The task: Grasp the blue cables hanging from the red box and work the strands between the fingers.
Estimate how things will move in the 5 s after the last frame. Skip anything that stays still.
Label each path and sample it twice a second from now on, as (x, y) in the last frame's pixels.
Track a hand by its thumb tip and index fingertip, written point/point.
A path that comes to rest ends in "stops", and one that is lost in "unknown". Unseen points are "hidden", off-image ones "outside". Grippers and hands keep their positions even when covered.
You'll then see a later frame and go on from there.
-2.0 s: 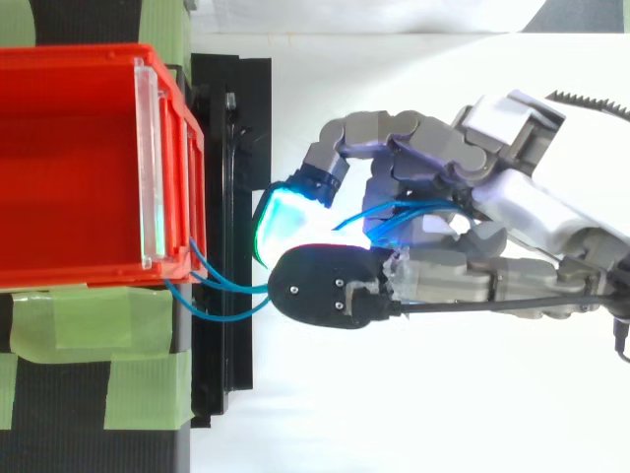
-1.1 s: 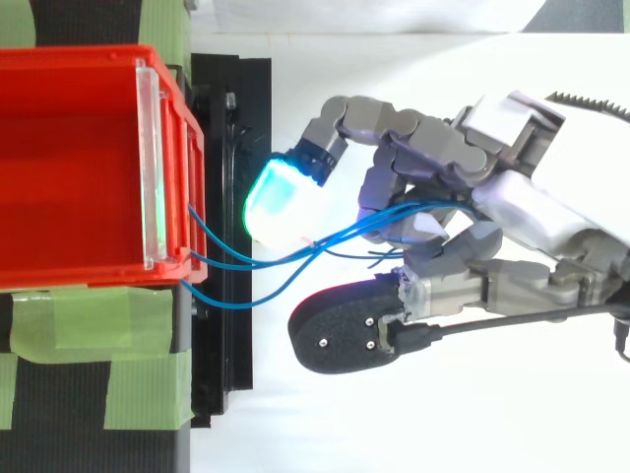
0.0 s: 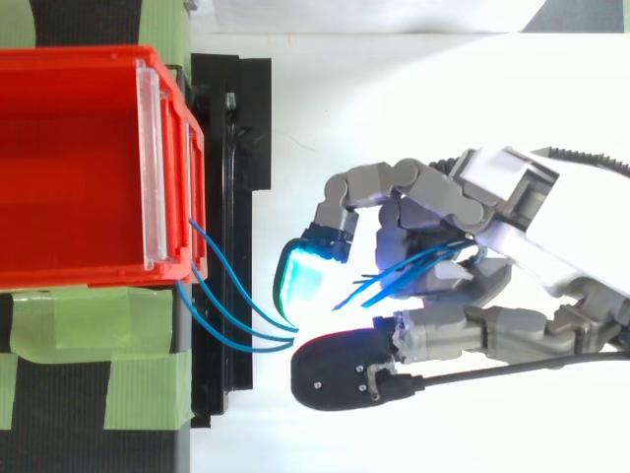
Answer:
bundle of blue cables: (317, 308) (317, 303) (319, 319) (316, 315) (313, 310) (313, 302) (320, 282) (328, 261) (333, 239) (333, 234) (333, 200)
robot hand: (293, 351)/(298, 330) (287, 333)/(282, 315) (293, 356)/(288, 333) (297, 366)/(290, 327) (301, 375)/(292, 322) (305, 379)/(295, 314) (307, 355)/(301, 300) (309, 332)/(308, 286) (317, 305)/(319, 266) (315, 290)/(317, 255) (316, 231)/(319, 199)

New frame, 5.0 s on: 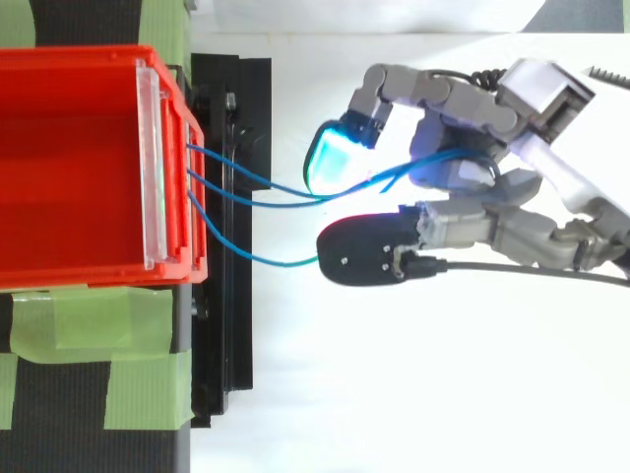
bundle of blue cables: (333, 200) (334, 202) (333, 208) (330, 224) (326, 244) (322, 265) (323, 298) stops
robot hand: (316, 231)/(319, 199) (301, 223)/(312, 205) (290, 230)/(298, 213) (284, 248)/(286, 228) (281, 268)/(277, 248) (277, 288)/(268, 268) (280, 336)/(286, 306) (290, 390)/(288, 305) (280, 354)/(286, 308) (280, 352)/(286, 308) (278, 347)/(285, 308)

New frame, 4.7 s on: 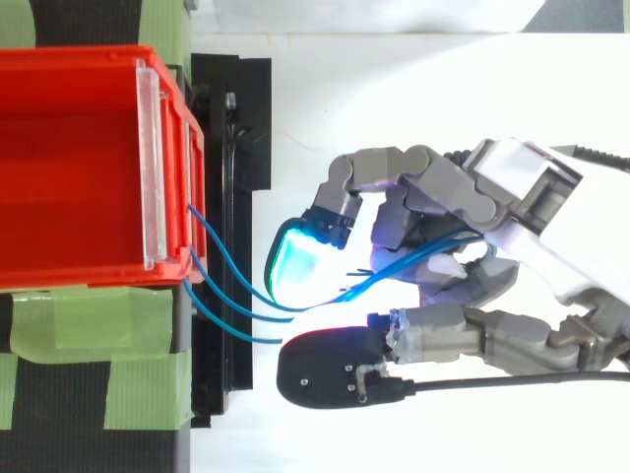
robot hand: (280, 351)/(285, 308) (277, 345)/(284, 307) (274, 339)/(283, 306) (272, 333)/(282, 305) (272, 335)/(282, 306) (276, 321)/(274, 288) (278, 342)/(273, 302) (277, 341)/(275, 303) (275, 336)/(275, 299) (273, 331)/(276, 296) (273, 338)/(277, 303)

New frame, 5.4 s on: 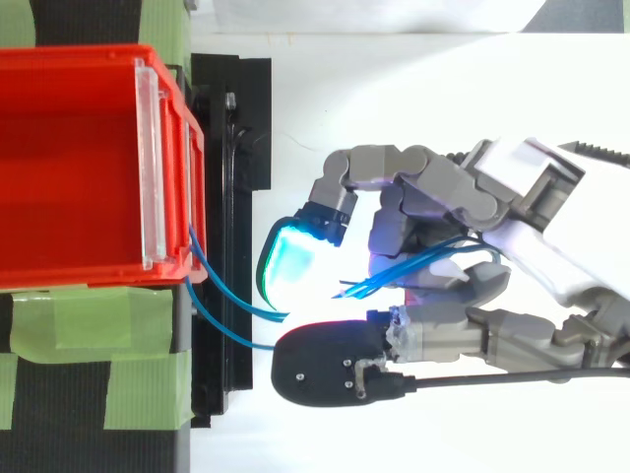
bundle of blue cables: (327, 301) (327, 306) (327, 312) (325, 323) (325, 323) (326, 317) (327, 310) (328, 305) (328, 302) stops
robot hand: (274, 347)/(279, 310) (276, 354)/(286, 319) (279, 362)/(294, 328) (292, 373)/(310, 350) (294, 416)/(306, 345) (290, 413)/(296, 331) (286, 409)/(286, 317) (276, 372)/(281, 309) (273, 352)/(279, 308) (271, 346)/(278, 308) (271, 342)/(276, 303)

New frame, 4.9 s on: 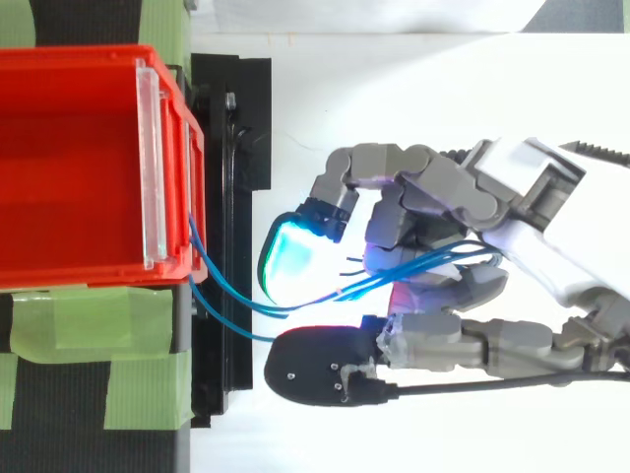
bundle of blue cables: (329, 300) (331, 292) (333, 289) (335, 285) (336, 282) (336, 281) (336, 282) (336, 290) (337, 297) (338, 293) (339, 281)
robot hand: (271, 345)/(278, 305) (270, 330)/(272, 298) (272, 323)/(262, 296) (275, 312)/(252, 298) (276, 305)/(245, 299) (276, 303)/(243, 300) (274, 306)/(241, 303) (278, 346)/(258, 319) (286, 379)/(272, 331) (294, 365)/(281, 326) (292, 339)/(285, 314)

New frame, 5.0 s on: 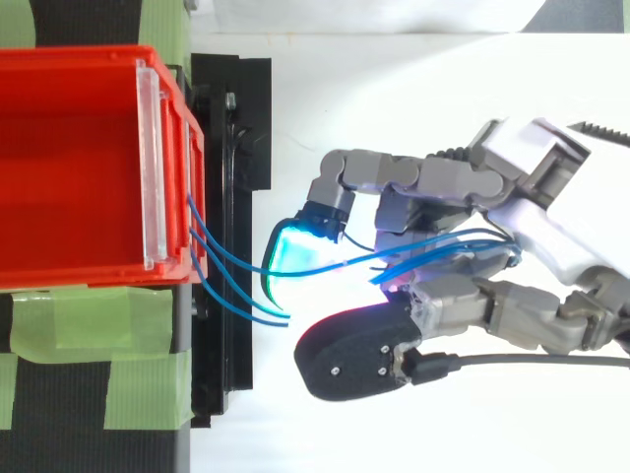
bundle of blue cables: (339, 281) (342, 263) (344, 253) (344, 255) (344, 258) (343, 260) (342, 267) (342, 280) (341, 288) (341, 296) (341, 301)
robot hand: (292, 339)/(285, 314) (287, 301)/(291, 287) (277, 277)/(293, 269) (276, 290)/(287, 254) (276, 299)/(284, 230) (279, 308)/(285, 223) (280, 312)/(289, 232) (280, 332)/(288, 260) (276, 334)/(281, 276) (273, 337)/(273, 291) (271, 338)/(269, 301)

